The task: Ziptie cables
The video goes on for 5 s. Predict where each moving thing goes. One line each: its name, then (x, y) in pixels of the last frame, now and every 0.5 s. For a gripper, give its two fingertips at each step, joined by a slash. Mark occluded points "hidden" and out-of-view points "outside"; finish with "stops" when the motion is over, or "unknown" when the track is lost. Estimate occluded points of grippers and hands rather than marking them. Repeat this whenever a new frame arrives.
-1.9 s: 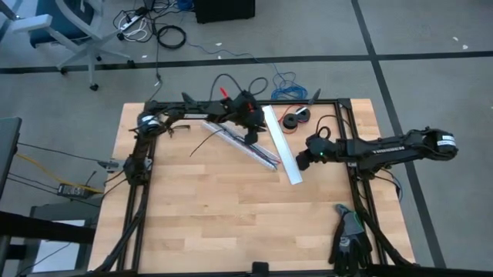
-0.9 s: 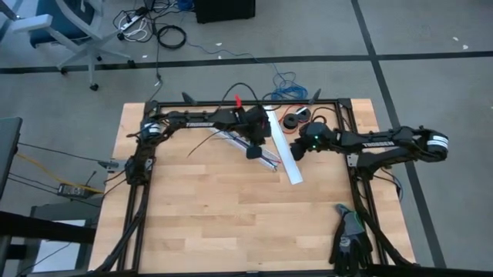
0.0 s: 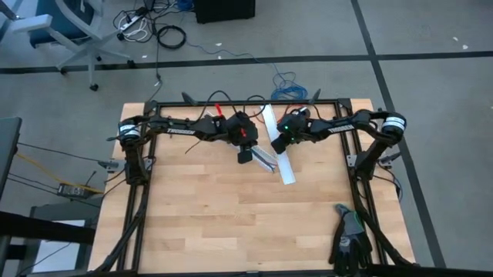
white duct cover strip: (278, 145) (290, 148) (283, 162) (281, 178) (279, 193) (277, 201) (274, 196) (274, 192) (276, 192) stops
robot's left gripper: (257, 142)/(257, 144) (254, 139)/(254, 140) (230, 140)/(231, 142) (225, 166)/(226, 167) (225, 171)/(225, 173) (226, 172)/(225, 178) (228, 174)/(226, 179) (236, 174)/(234, 179) (235, 177)/(235, 178) (232, 183)/(232, 183) (234, 185)/(234, 185)
robot's right gripper: (281, 142)/(282, 141) (288, 141)/(288, 141) (282, 155)/(282, 155) (277, 180)/(277, 180) (277, 191)/(277, 191) (274, 195)/(274, 195) (271, 189)/(271, 189) (269, 187)/(269, 187) (272, 187)/(272, 187) (271, 183)/(272, 179) (276, 175)/(277, 170)

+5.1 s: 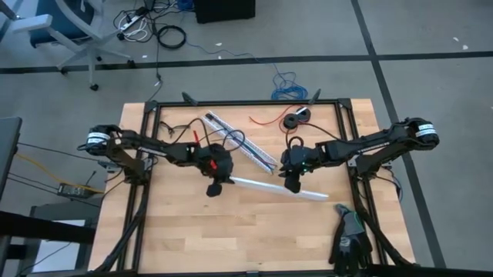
white duct cover strip: (279, 189) (279, 191) (283, 204) (284, 202) (286, 199) (287, 199) (288, 201) (288, 203) stops
robot's left gripper: (234, 183)/(234, 183) (234, 189)/(234, 189) (238, 200)/(238, 200) (240, 191)/(241, 195) (241, 184)/(242, 192) (242, 181)/(242, 190) (232, 157)/(235, 167) (238, 155)/(240, 164) (239, 156)/(242, 165) (242, 165)/(246, 173) (246, 165)/(249, 174)
robot's right gripper: (279, 176)/(280, 171) (271, 183)/(271, 178) (269, 193)/(269, 188) (270, 198)/(270, 193) (270, 198)/(270, 193) (270, 194)/(270, 189) (268, 185)/(269, 181) (276, 184)/(278, 181) (272, 187)/(274, 184) (274, 192)/(276, 189) (268, 189)/(270, 185)

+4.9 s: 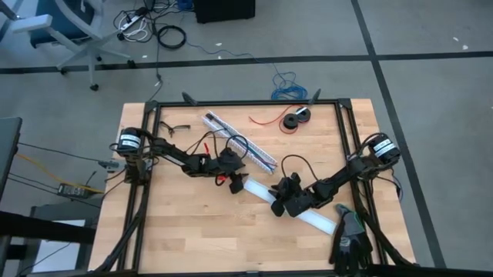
white duct cover strip: (290, 205) (288, 205) (285, 204) (285, 202) (284, 201) (285, 199) (287, 198) (284, 197) (280, 196) (278, 194) (281, 191)
robot's left gripper: (245, 166)/(248, 175) (247, 159)/(249, 169) (231, 150)/(235, 160) (225, 162)/(229, 171) (224, 165)/(228, 175) (226, 174)/(228, 185) (229, 177)/(229, 188) (233, 181)/(231, 190) (238, 185)/(236, 193) (237, 191)/(237, 191) (239, 195)/(239, 195)
robot's right gripper: (270, 190)/(272, 186) (261, 191)/(262, 187) (257, 187)/(258, 183) (261, 200)/(262, 196) (258, 202)/(259, 199) (260, 200)/(260, 200) (263, 199)/(263, 199) (259, 200)/(259, 200) (255, 197)/(255, 197) (254, 193)/(254, 192) (253, 190)/(253, 181)

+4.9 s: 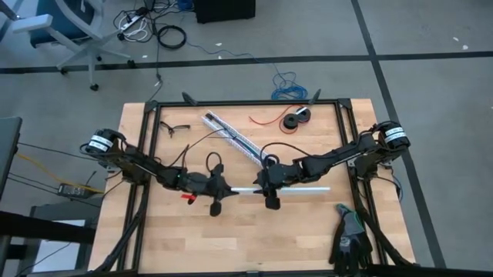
robot's left gripper: (239, 194)/(239, 194) (238, 197)/(238, 197) (240, 195)/(240, 195) (241, 192)/(242, 192) (243, 190)/(243, 191) (243, 191)/(243, 191) (244, 191)/(244, 192) (244, 189)/(245, 189) (244, 188)/(245, 189) (244, 187)/(246, 189) (244, 183)/(245, 188)
robot's right gripper: (253, 190)/(253, 182) (257, 194)/(256, 182) (260, 198)/(260, 186) (257, 191)/(258, 180) (256, 188)/(256, 176) (255, 193)/(254, 175) (254, 193)/(253, 175) (254, 190)/(254, 180) (254, 191)/(254, 180) (255, 194)/(254, 183) (258, 196)/(257, 185)

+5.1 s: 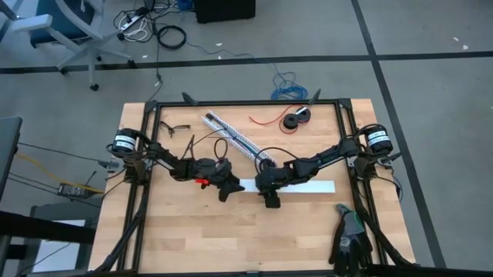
white duct cover strip: (287, 185) (288, 187) (288, 188) (289, 188) (289, 189) (289, 189) (289, 191) (290, 191) (296, 188) (297, 194) (297, 194)
robot's left gripper: (244, 182)/(245, 188) (244, 183)/(244, 190) (243, 182)/(243, 187) (241, 176)/(240, 181) (242, 157)/(244, 163) (245, 152)/(246, 160) (242, 153)/(244, 161) (238, 154)/(240, 162) (233, 160)/(235, 168) (235, 162)/(236, 171) (235, 169)/(236, 178)
robot's right gripper: (259, 196)/(258, 186) (261, 197)/(260, 187) (263, 198)/(262, 188) (263, 198)/(262, 188) (263, 198)/(262, 188) (263, 198)/(262, 188) (263, 199)/(263, 187) (272, 197)/(272, 183) (285, 196)/(287, 182) (288, 205)/(292, 190) (285, 205)/(291, 190)

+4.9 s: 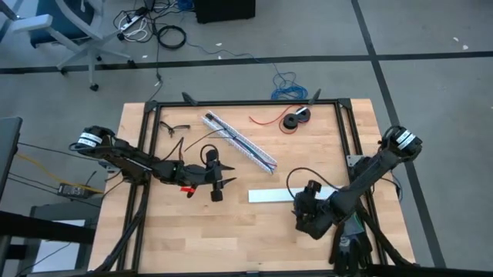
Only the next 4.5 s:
robot's left gripper: (235, 169)/(236, 178) (235, 169)/(237, 177) (235, 169)/(236, 177) (235, 169)/(237, 177) (236, 168)/(237, 177) (236, 168)/(237, 177) (236, 168)/(237, 177) (236, 168)/(237, 177) (236, 167)/(237, 176) (239, 158)/(240, 167)
robot's right gripper: (292, 210)/(297, 195) (262, 201)/(267, 187) (259, 201)/(262, 187) (258, 200)/(258, 185) (259, 203)/(259, 189) (259, 203)/(259, 188) (259, 201)/(259, 191) stops

